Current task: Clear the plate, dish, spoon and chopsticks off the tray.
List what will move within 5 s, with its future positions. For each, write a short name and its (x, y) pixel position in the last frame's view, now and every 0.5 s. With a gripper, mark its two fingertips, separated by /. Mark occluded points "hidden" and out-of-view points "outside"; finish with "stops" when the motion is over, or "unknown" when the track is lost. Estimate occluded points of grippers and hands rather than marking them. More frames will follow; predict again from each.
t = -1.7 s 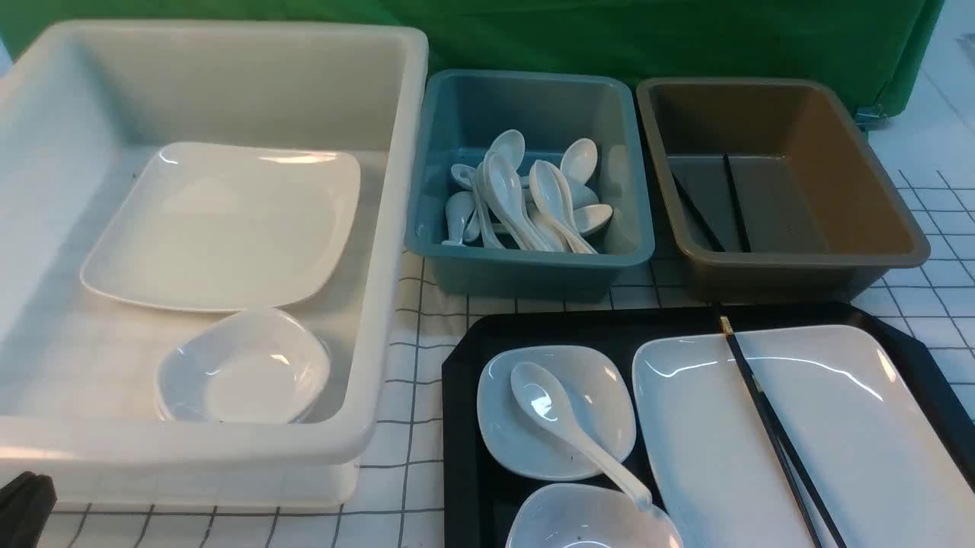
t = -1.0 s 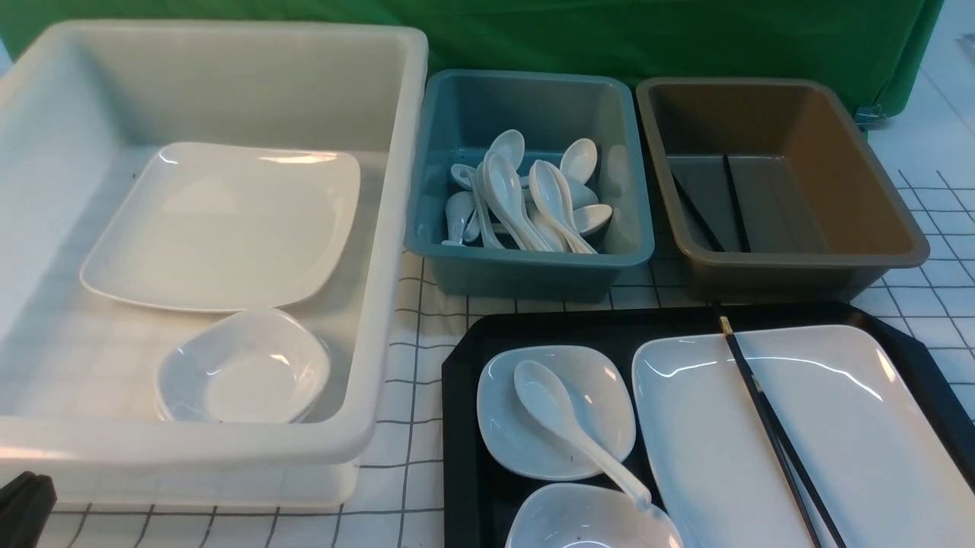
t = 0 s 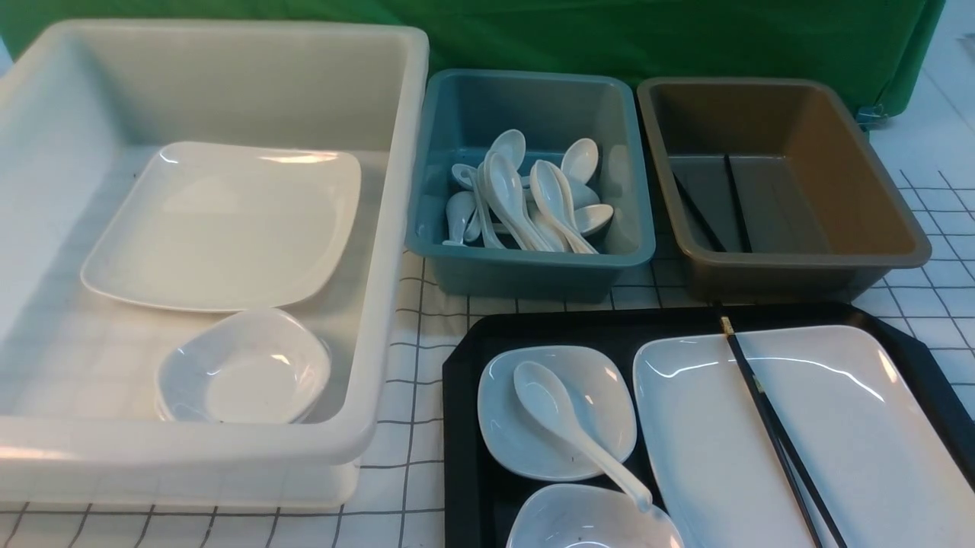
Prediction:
pair of black chopsticks: (778, 434) (778, 434) (778, 434) (778, 434) (778, 434) (779, 436) (777, 441) (755, 404) (769, 246) (800, 105) (805, 109)
robot's left gripper: outside outside (184, 447)/(184, 447) (274, 520)/(274, 520) (553, 432)/(553, 432) (603, 376)/(603, 376) (609, 368)/(609, 368) (633, 324)/(633, 324) (651, 182)/(651, 182) (666, 156)/(667, 156) (670, 207)/(670, 207)
robot's right gripper: outside outside (871, 388)/(874, 387) (742, 389)/(793, 377) (734, 404)/(784, 392) (759, 417)/(770, 414) (745, 423)/(751, 422) (709, 397)/(715, 396) (746, 148)/(750, 151) (806, 49)/(809, 54) (836, 49)/(841, 52)

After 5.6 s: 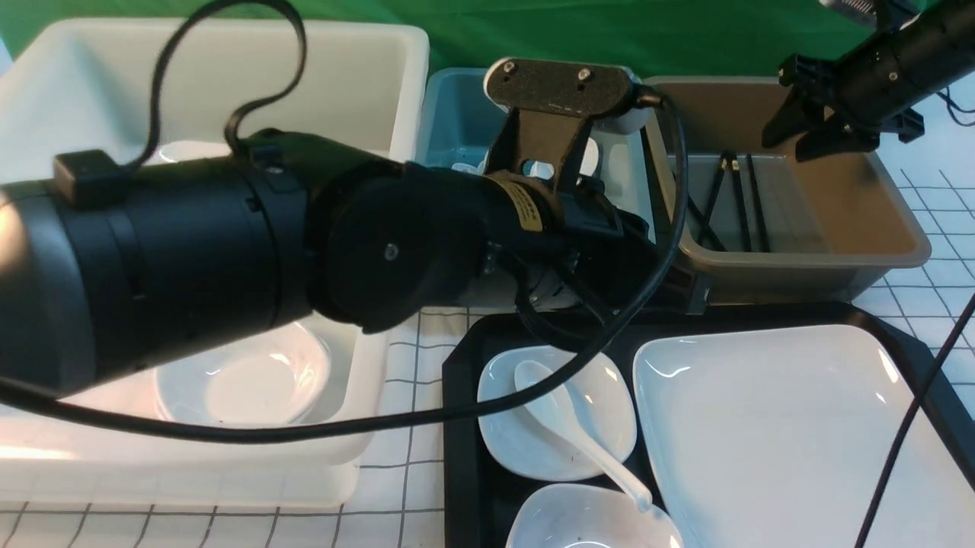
white soup spoon: (573, 428) (573, 428) (573, 428) (563, 433) (548, 439) (548, 437) (550, 442) (549, 448) (571, 295) (568, 91) (527, 119)
robot's left gripper: (653, 265)/(653, 265) (644, 417)/(645, 417) (571, 394)/(621, 402) (550, 439)/(610, 440) (549, 441)/(564, 444) (583, 358)/(584, 359) (534, 434)/(587, 445) (540, 456)/(570, 462) (598, 349)/(620, 353) (564, 94)/(584, 92) (511, 114)/(547, 108)
robot's right gripper: (765, 138)/(795, 150) (864, 86)/(868, 87) (936, 297)/(948, 294) outside outside outside outside outside outside outside outside

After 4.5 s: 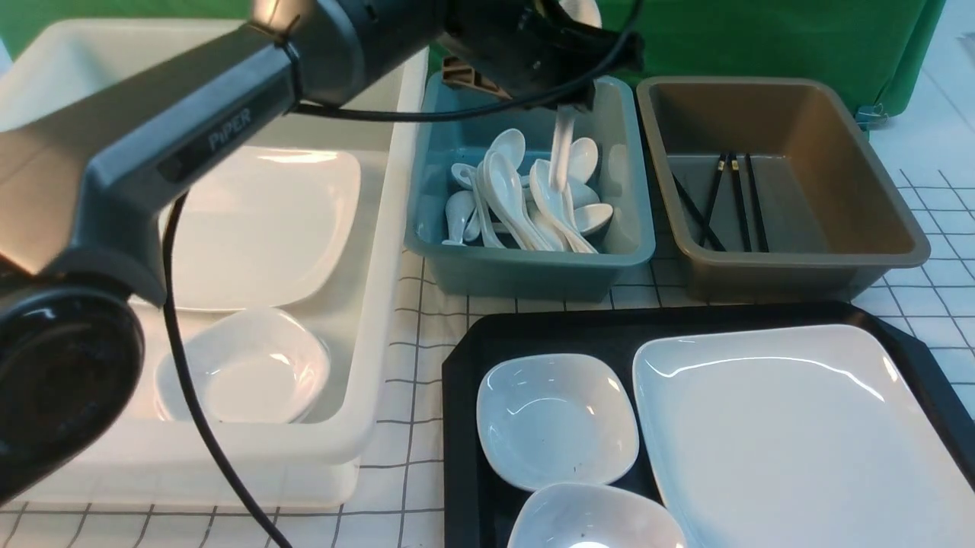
white soup spoon: (568, 91) (527, 119) (570, 210) (570, 210) (570, 210) (570, 210) (570, 210) (570, 210) (570, 210) hidden (570, 210)
small white dish: (597, 537) (597, 537) (597, 537) (597, 537) (597, 537) (602, 540) (515, 487) (367, 399) (219, 311) (188, 328) (230, 364)
robot's left gripper: (564, 94)/(584, 92) (511, 114)/(547, 108) (533, 177)/(539, 178) (544, 473)/(547, 475) (521, 493)/(584, 528) (519, 528)/outside (541, 515)/(550, 520) (527, 359)/(532, 360) (82, 197)/(87, 196) (135, 354)/(141, 351) (62, 311)/(125, 291)
robot's right gripper: outside outside outside outside (961, 412)/(966, 407) (960, 411)/(965, 405) (959, 407)/(965, 400) (945, 379)/(951, 371) (709, 210)/(710, 209) (421, 223)/(422, 221) (525, 210)/(526, 208)

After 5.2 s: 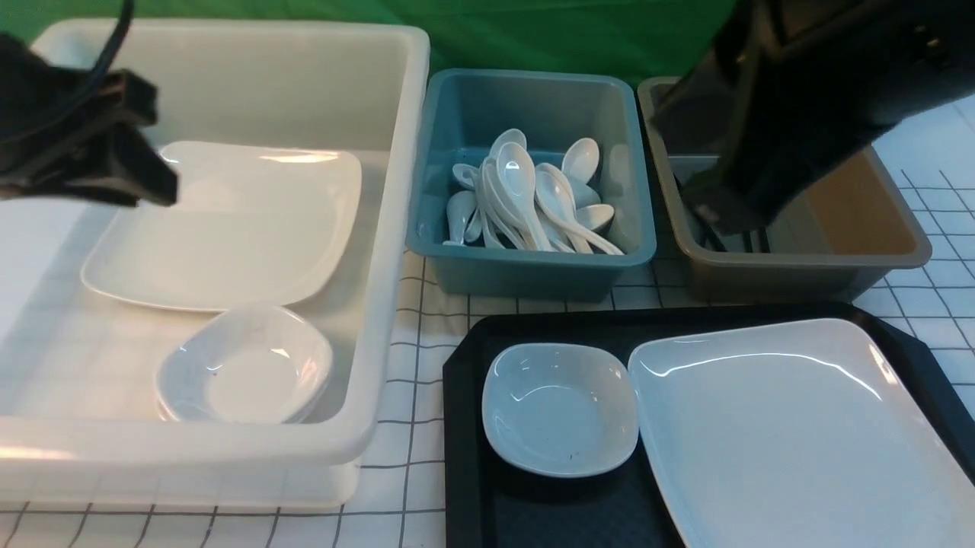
small white dish: (559, 409) (559, 409) (559, 409) hidden (556, 347) (434, 161) (214, 266) (253, 365) (244, 364) stops
robot's left gripper: (139, 191)/(172, 184) (592, 412)/(613, 432) (562, 445)/(602, 515) (581, 460)/(602, 495) (647, 406)/(650, 409) (441, 61)/(446, 64) (277, 269)/(281, 271) (287, 355)/(305, 365) (266, 249)/(331, 276) (570, 329)/(573, 330) (655, 367)/(708, 388)
robot's right gripper: (680, 123)/(682, 121) outside outside outside outside outside (589, 172)/(589, 171) (562, 149)/(563, 149) (607, 147)/(608, 146) outside outside

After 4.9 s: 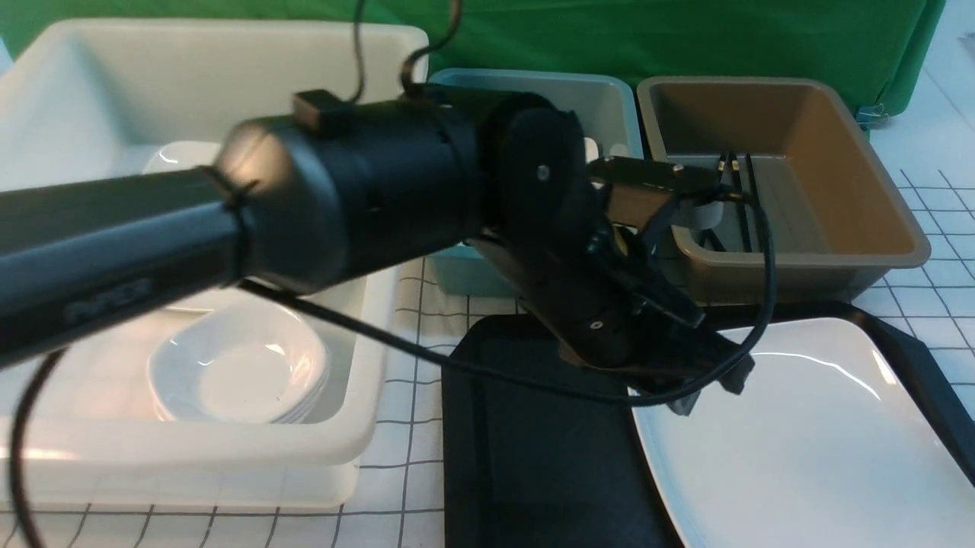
large white square plate: (803, 449) (803, 449) (804, 447) (805, 444) (806, 441) (729, 349) (487, 79) (165, 46) (160, 177) (193, 197) (219, 216)
robot's left gripper: (650, 378)/(691, 394) (620, 351)/(683, 368) (637, 369)/(699, 379) (655, 387)/(671, 389) (682, 337)/(687, 337) (682, 204)/(687, 204) outside outside (9, 183)/(11, 180) (65, 234)/(67, 231) (61, 262)/(94, 225)
robot's right gripper: outside outside outside outside outside outside (871, 121)/(872, 120) (552, 59)/(553, 58) (441, 46)/(442, 45) (399, 47)/(401, 46) (386, 64)/(387, 63)

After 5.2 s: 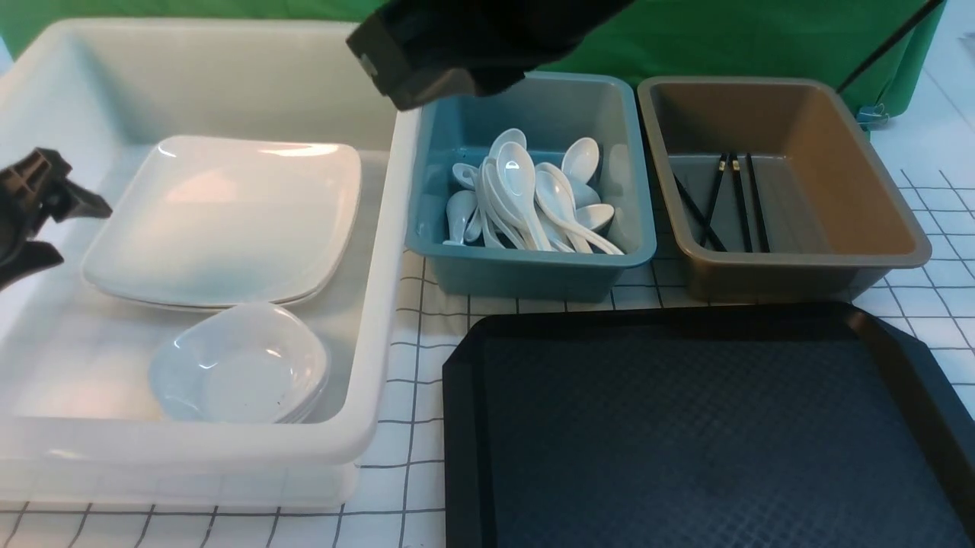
robot's left gripper: (59, 252)/(100, 208) (171, 73)/(174, 71) (176, 86)/(176, 86) (109, 393)/(110, 393) (131, 389)/(131, 390) (131, 389)/(131, 389) (15, 439)/(16, 439) (14, 486)/(16, 486) stops
robot's right gripper: (396, 88)/(397, 87) outside outside outside outside outside outside outside outside outside outside

